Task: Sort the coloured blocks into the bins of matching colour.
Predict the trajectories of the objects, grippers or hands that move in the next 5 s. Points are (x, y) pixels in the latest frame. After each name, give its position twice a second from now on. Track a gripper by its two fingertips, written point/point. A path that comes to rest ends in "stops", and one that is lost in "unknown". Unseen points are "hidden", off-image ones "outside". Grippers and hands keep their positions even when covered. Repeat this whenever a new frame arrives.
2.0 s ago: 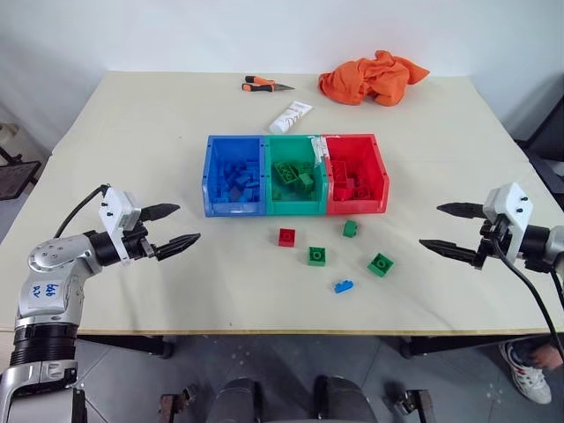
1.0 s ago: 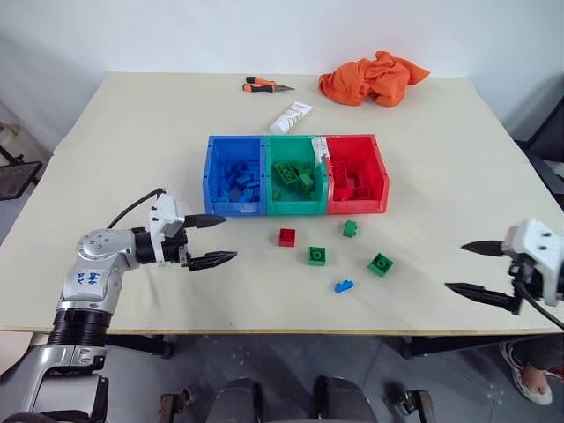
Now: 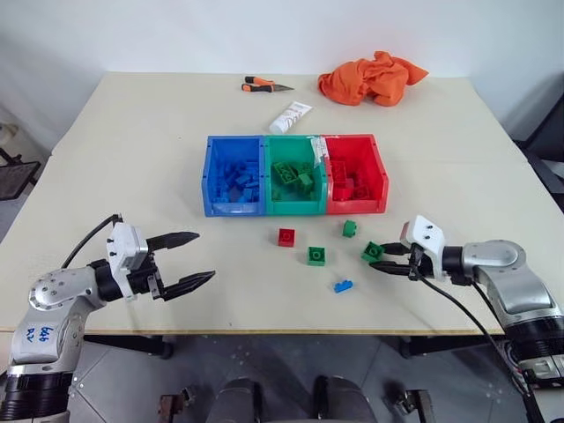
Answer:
green square block: (373, 253) (346, 166) (283, 187) (287, 192) (288, 193) (286, 192) (286, 192) (282, 192) hidden (279, 193) (281, 193)
small blue block: (343, 286) (340, 286) (338, 286) (344, 286) (345, 287) (344, 286) (339, 271) (304, 201) (232, 170) (233, 179) (234, 179)
left gripper: (199, 234)/(216, 271) (204, 219)/(219, 256) (202, 224)/(219, 260) (210, 215)/(226, 251) (210, 218)/(225, 255) (210, 229)/(224, 266) (207, 232)/(224, 268) (210, 226)/(227, 261) (210, 218)/(229, 253) stops
right gripper: (378, 247)/(368, 263) (354, 164)/(339, 180) (298, 149)/(279, 176) (354, 192)/(343, 232) (354, 225)/(349, 265) (344, 262)/(345, 298) (332, 260)/(333, 277) (304, 195)/(298, 205) (243, 152)/(234, 162) (295, 166)/(284, 184) (379, 226)/(371, 244)

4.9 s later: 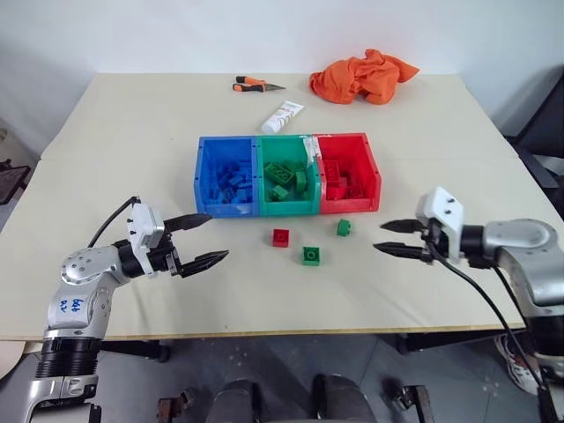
small green block: (344, 228) (349, 229) (348, 227) (344, 226) (343, 225) (344, 231) (309, 185) (299, 186) stops
green square block: (311, 256) (315, 256) (316, 256) (316, 256) (315, 256) (313, 256) (313, 256) (316, 257) (314, 257) (316, 256) (308, 227)
left gripper: (212, 216)/(229, 251) (216, 220)/(231, 255) (217, 224)/(231, 260) (218, 227)/(230, 264) (216, 223)/(229, 260) (217, 221)/(231, 258) (221, 216)/(235, 252) (221, 216)/(235, 252) (213, 218)/(225, 253) (219, 223)/(231, 259) (219, 227)/(232, 263)
right gripper: (380, 226)/(373, 245) (378, 226)/(365, 240) (361, 227)/(348, 237) (351, 227)/(333, 241) (351, 216)/(327, 231) (348, 223)/(330, 235) (316, 166)/(295, 183) (329, 178)/(308, 208) (366, 232)/(357, 269) (324, 243)/(318, 278) (305, 209)/(297, 241)

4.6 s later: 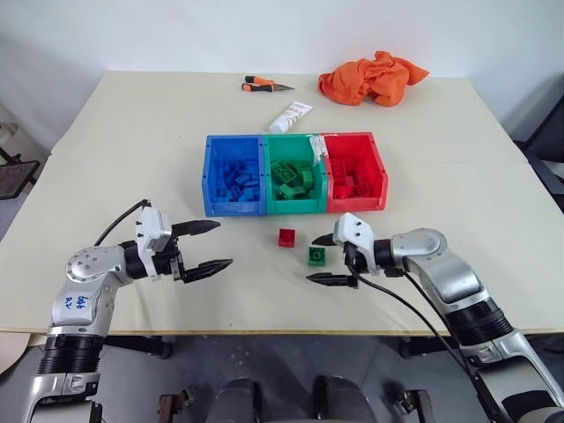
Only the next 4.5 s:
green square block: (316, 256) (306, 220) (296, 184) stops
red square block: (286, 238) (284, 238) (282, 238) (283, 238) (282, 238) (284, 238) (280, 238) (300, 218) (332, 186) (353, 168)
left gripper: (221, 224)/(234, 260) (218, 228)/(232, 264) (216, 232)/(230, 268) (215, 231)/(230, 268) (208, 229)/(220, 264) (204, 241)/(215, 278) (192, 241)/(205, 280) (191, 232)/(206, 268) (194, 216)/(210, 249) (192, 205)/(211, 236)
right gripper: (311, 242)/(306, 277) (304, 201)/(294, 232) (297, 159)/(283, 188) (314, 176)/(300, 212) (378, 240)/(370, 275) (303, 225)/(295, 256) (278, 229)/(273, 248) (300, 203)/(290, 222) (342, 160)/(322, 184) (381, 155)/(360, 188)

